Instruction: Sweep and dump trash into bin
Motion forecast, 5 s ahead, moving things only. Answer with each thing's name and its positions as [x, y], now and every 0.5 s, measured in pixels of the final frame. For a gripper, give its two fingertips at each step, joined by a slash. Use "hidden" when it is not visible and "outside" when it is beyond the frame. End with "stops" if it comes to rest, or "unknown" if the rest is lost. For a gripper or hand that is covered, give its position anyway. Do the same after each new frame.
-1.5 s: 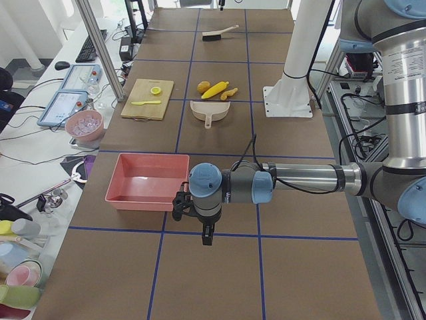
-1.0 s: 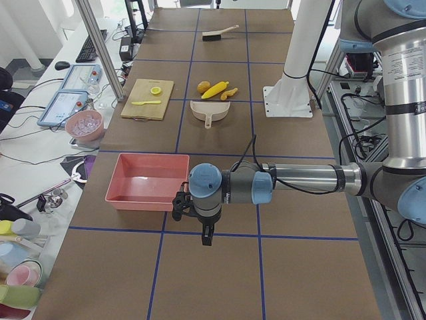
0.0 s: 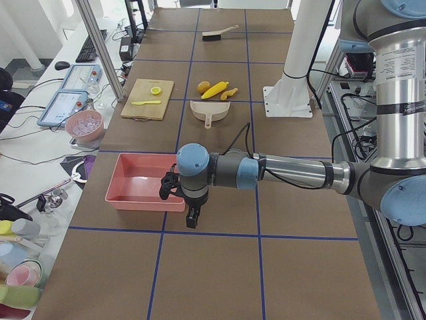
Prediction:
robot's left gripper: [194, 222]/[200, 200] [169, 175]/[184, 159] [172, 136]/[189, 128] [182, 117]/[199, 112] [189, 107]/[206, 104] [194, 103]/[211, 102] [196, 111]/[213, 109] [200, 114]/[216, 113] [203, 116]/[219, 115] stops
robot's right gripper: [216, 9]/[216, 3] [218, 10]/[217, 4] [218, 10]/[218, 5] [220, 11]/[220, 5] [222, 16]/[222, 11] [227, 23]/[227, 18] [229, 28]/[228, 23] [231, 31]/[230, 25] [233, 32]/[232, 27] stops

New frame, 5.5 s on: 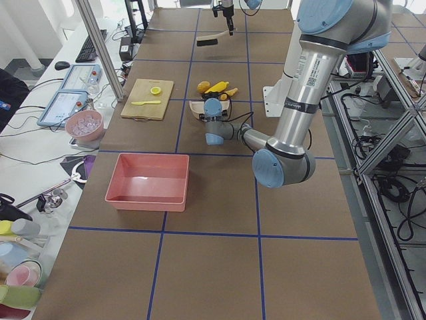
hand brush with black bristles: [212, 39] [217, 50] [221, 61] [224, 71] [225, 77] [224, 81] [223, 85] [223, 88] [223, 92] [215, 90] [212, 76]
yellow corn cob: [215, 90] [215, 90] [215, 90] [215, 90] [214, 91] [212, 94] [209, 97] [210, 101] [210, 104] hidden hidden
robot's right gripper: [232, 36]/[232, 34] [238, 53]/[238, 51] [244, 60]/[243, 57] [246, 66]/[245, 64] [247, 72]/[246, 70] [246, 77]/[246, 75] [245, 81]/[245, 79] [245, 86]/[244, 84] [243, 90]/[243, 88] [239, 89]/[239, 86] [231, 74]/[231, 72]

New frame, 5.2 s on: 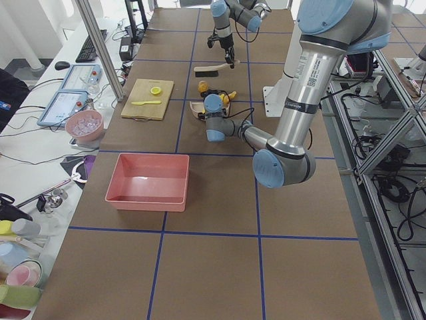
hand brush with black bristles: [212, 69] [220, 71] [219, 73] [213, 77] [211, 83] [210, 89] [208, 93] [212, 93] [224, 87] [237, 81] [245, 79]
brown potato: [203, 87] [203, 87] [203, 87] [202, 88] [200, 93] [197, 100] [198, 104] stops
robot's right gripper: [234, 67]/[235, 65] [247, 68]/[247, 66] [241, 70]/[241, 68] [234, 77]/[235, 74] [232, 83]/[232, 81] [233, 89]/[233, 86] [234, 98]/[235, 95] [231, 89]/[232, 86] [247, 70]/[247, 68] [262, 71]/[262, 68] [268, 72]/[268, 69]

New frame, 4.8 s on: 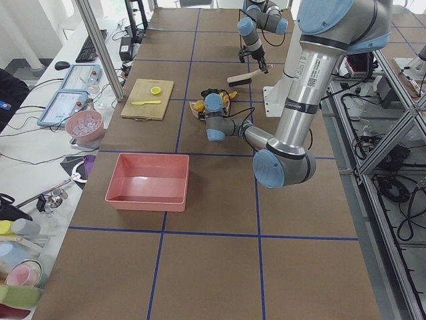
hand brush with black bristles: [244, 77] [246, 81] [241, 87] [235, 93] [229, 95] [222, 91] [211, 74] [199, 57] [201, 48] [204, 41] [207, 36]
ginger root: [228, 97] [228, 97] [226, 101] [224, 104] [223, 104] [222, 104] [223, 103] [224, 101] [223, 100] [223, 99] [223, 95]
robot's right gripper: [267, 72]/[267, 69] [269, 74]/[268, 71] [263, 79]/[262, 76] [256, 88]/[255, 85] [251, 90]/[250, 87] [245, 89]/[245, 86] [232, 73]/[233, 70] [221, 55]/[222, 53] [221, 43]/[221, 41] [225, 39]/[224, 36] [227, 34]/[227, 32]

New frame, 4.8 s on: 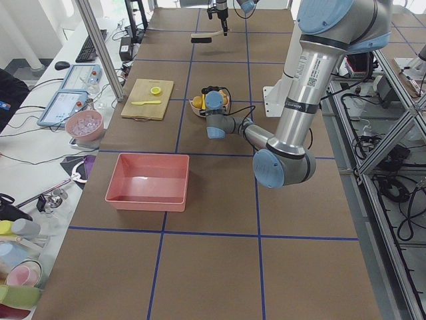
hand brush with black bristles: [206, 37] [209, 35] [211, 33] [214, 31] [215, 32] [216, 33] stops
beige dustpan: [210, 108] [211, 101] [211, 93] [212, 86] [205, 81] [197, 76] [179, 80] [165, 98] [151, 116] [155, 134] [164, 133]
yellow corn cob: [204, 102] [206, 94] [208, 86] [210, 78] [205, 71] [199, 65] [181, 72] [164, 91] [147, 110] [142, 145] [151, 167]
brown potato: [198, 102] [199, 95] [199, 88] [200, 82] [195, 80] [190, 80] [171, 87] [159, 109] [147, 132] [155, 151] [166, 162]
ginger root: [223, 98] [224, 91] [225, 83] [226, 76] [217, 67] [208, 59] [192, 73] [176, 89] [159, 106] [148, 125] [142, 154]
robot's left gripper: [209, 114]/[215, 113] [210, 113]/[215, 112] [212, 106]/[218, 105] [212, 96]/[218, 96] [206, 91]/[213, 91] [204, 90]/[210, 87] [190, 96]/[196, 92] [175, 109]/[180, 104] [171, 126]/[173, 119] [176, 134]/[175, 127] [188, 128]/[183, 123]
robot's right gripper: [226, 36]/[226, 34] [228, 32]/[228, 30] [230, 31]/[230, 29] [232, 32]/[232, 30] [234, 33]/[234, 31] [234, 33]/[234, 32] [234, 34]/[234, 32] [234, 34]/[234, 31] [232, 35]/[231, 29] [226, 33]/[225, 28] [222, 29]/[222, 24]

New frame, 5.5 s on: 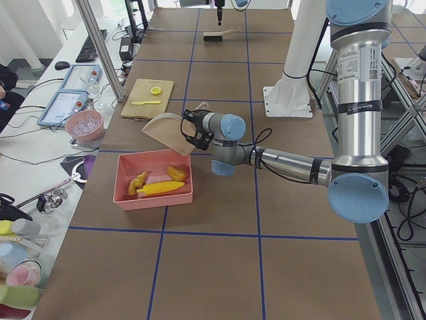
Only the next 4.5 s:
beige dustpan: [173, 131] [167, 114] [161, 98] [167, 96] [176, 97] [198, 104] [218, 111] [220, 113] [218, 112] [216, 111]
robot's left gripper: [190, 119]/[184, 116] [188, 115]/[185, 108] [183, 106]/[184, 99] [182, 103]/[187, 99] [184, 109]/[190, 108] [199, 116]/[205, 115] [218, 120]/[224, 120] [219, 120]/[225, 120] [216, 118]/[222, 118] [214, 119]/[220, 119]
robot's right gripper: [220, 26]/[220, 21] [220, 24]/[220, 19] [217, 18]/[217, 13] [215, 11]/[215, 5] stops

